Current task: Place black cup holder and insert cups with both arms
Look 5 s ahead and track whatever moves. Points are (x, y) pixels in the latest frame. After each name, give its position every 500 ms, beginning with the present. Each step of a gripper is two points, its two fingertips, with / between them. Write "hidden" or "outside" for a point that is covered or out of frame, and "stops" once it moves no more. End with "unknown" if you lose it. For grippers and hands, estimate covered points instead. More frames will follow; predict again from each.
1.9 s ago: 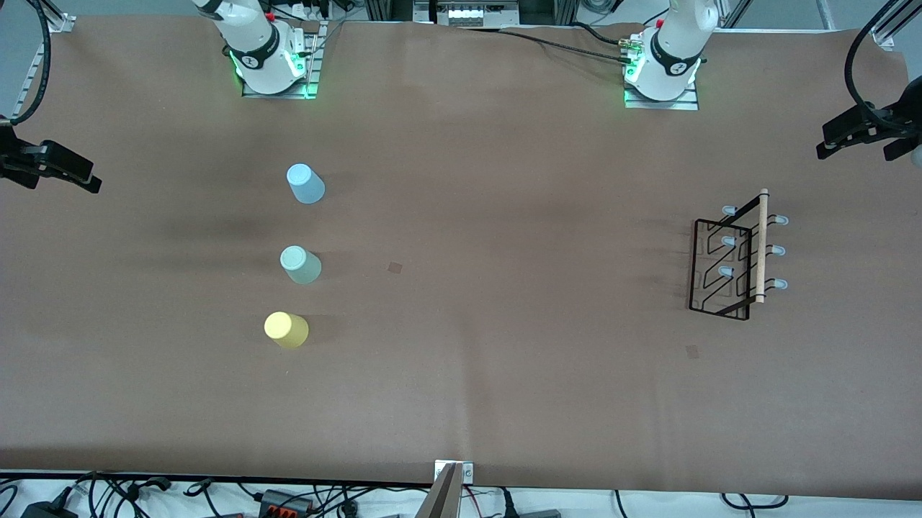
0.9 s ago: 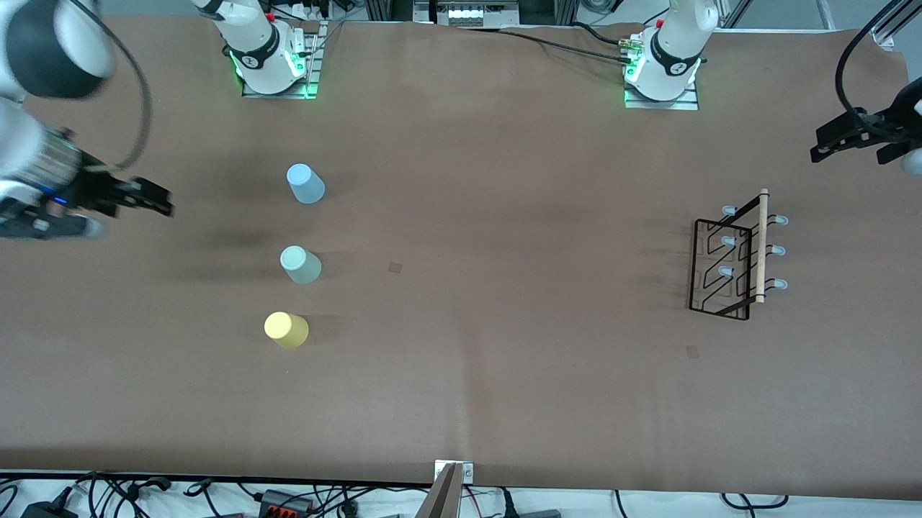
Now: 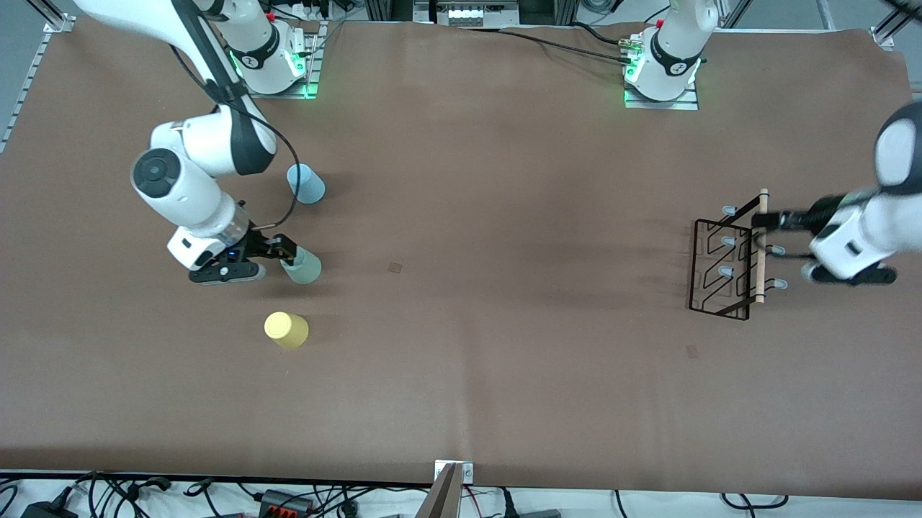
black wire cup holder with wooden handle: (735, 259) (735, 259) (735, 259) (732, 259) (704, 254) (640, 242) (575, 229) (515, 229) (477, 235) stops
pale green cup: (300, 265) (300, 265) (300, 265) (299, 265) (286, 260) (256, 245) (225, 229) (214, 223) (229, 219) (285, 199) (345, 186)
robot's left gripper: (752, 221)/(798, 222) (743, 244)/(788, 253) (741, 238)/(783, 249) (747, 243)/(759, 246) (753, 243)/(760, 245) (709, 227)/(717, 228) (596, 210)/(604, 210) (492, 214)/(499, 214) (472, 219)/(479, 219) (495, 217)/(531, 216) (640, 216)/(693, 217)
robot's right gripper: (250, 267)/(290, 263) (270, 270)/(308, 267) (274, 268)/(312, 264) (276, 264)/(312, 261) (279, 265)/(306, 262) (224, 238)/(255, 231) (186, 219)/(219, 212) (186, 221)/(219, 214) (193, 220)/(226, 213) (234, 205)/(267, 202) (348, 169)/(379, 171)

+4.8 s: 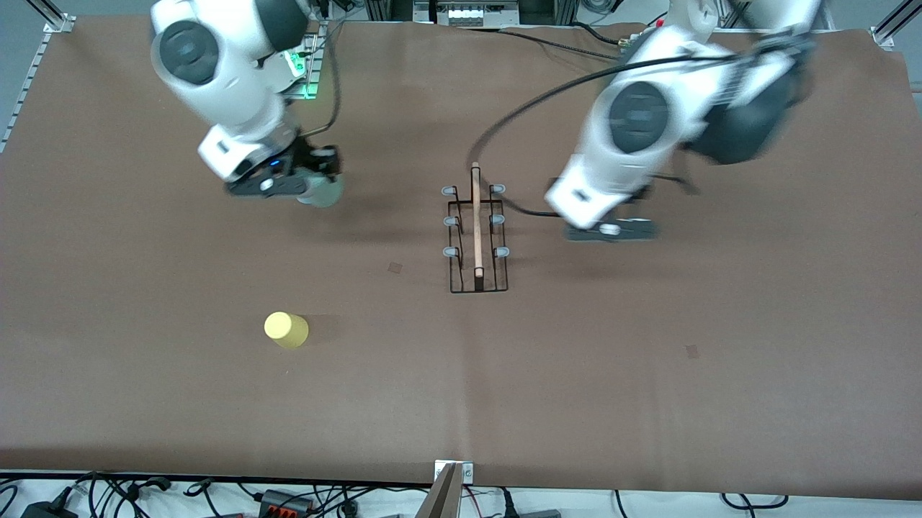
pale green cup: (318, 187) (382, 184) (437, 181) (449, 187) (450, 199) stops
robot's left gripper: (569, 201)/(619, 199) (718, 234)/(772, 231) (767, 233)/(822, 232) (760, 192)/(819, 200) (763, 191)/(823, 199) (755, 185)/(813, 194) (749, 186)/(806, 196) (750, 197)/(807, 207) (745, 204)/(801, 215) stops
robot's right gripper: (301, 178)/(333, 178) (398, 167)/(427, 172) (423, 172)/(451, 178) (436, 174)/(463, 180) (429, 181)/(468, 189) (309, 250)/(354, 252) (237, 319)/(279, 313) (247, 336)/(287, 329) (259, 337)/(299, 329) (271, 339)/(310, 330) (278, 341)/(306, 334)

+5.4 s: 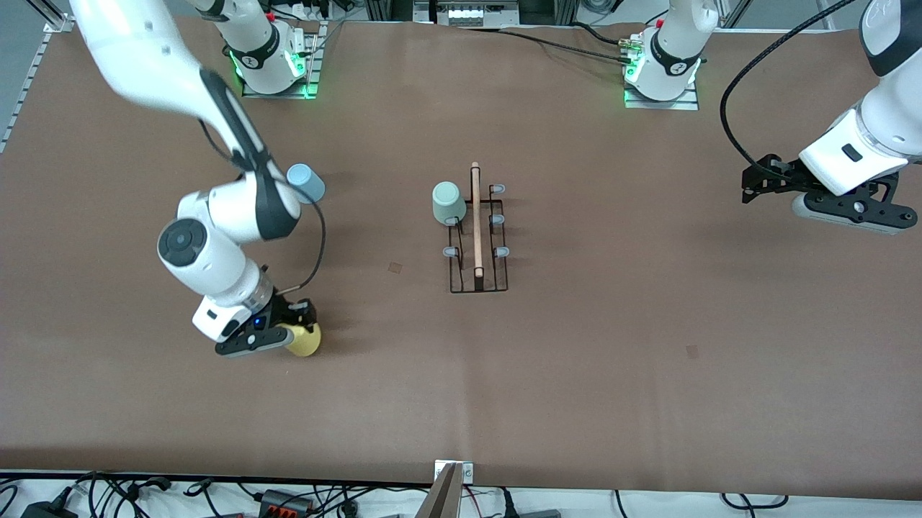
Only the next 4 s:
yellow cup: (298, 337) (410, 270) (438, 262) (449, 259) stops
robot's right gripper: (280, 337)/(308, 331) (392, 263)/(423, 262) (430, 252)/(461, 252) (425, 259)/(462, 260) (295, 265)/(346, 271) (57, 228)/(114, 233) (39, 206)/(99, 210) (56, 200)/(116, 202) (50, 195)/(110, 197)

